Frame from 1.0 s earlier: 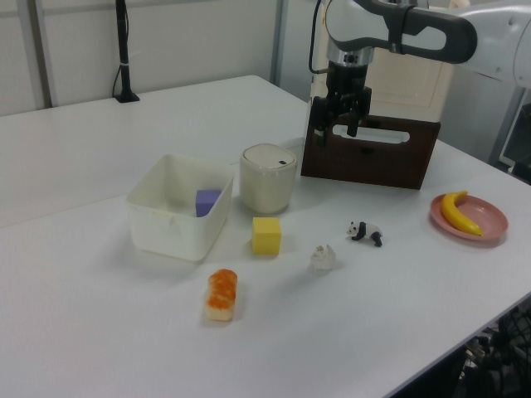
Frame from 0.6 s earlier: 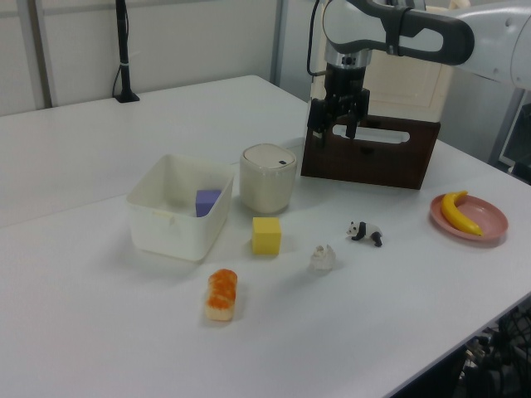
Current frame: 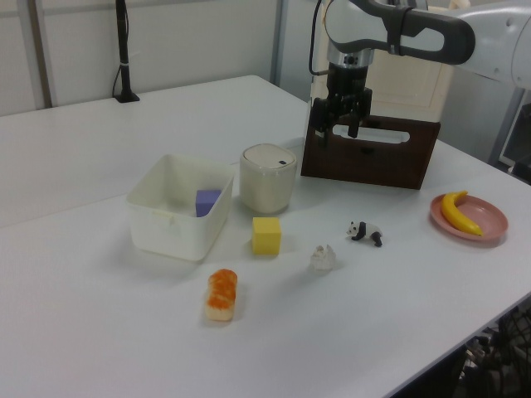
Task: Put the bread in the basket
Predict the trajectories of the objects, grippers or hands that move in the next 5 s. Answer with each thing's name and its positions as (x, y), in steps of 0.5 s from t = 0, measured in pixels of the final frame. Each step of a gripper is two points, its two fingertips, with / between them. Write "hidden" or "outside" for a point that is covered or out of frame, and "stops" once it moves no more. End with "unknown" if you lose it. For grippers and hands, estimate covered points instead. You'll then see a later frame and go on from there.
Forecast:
orange-topped bread: (222, 295) (222, 295) (222, 295) (222, 295) (222, 295) (218, 280) (211, 248) (209, 189) (168, 202) (165, 206) (165, 207)
gripper: (351, 137)/(322, 147) (349, 140)/(320, 150) (341, 146)/(312, 157) (304, 174)/(270, 186) (239, 267)/(197, 281) (236, 294)/(197, 309) (213, 257)/(203, 259) (209, 188)/(202, 188) (220, 170)/(186, 159) (237, 179)/(198, 176) (310, 155)/(275, 162)

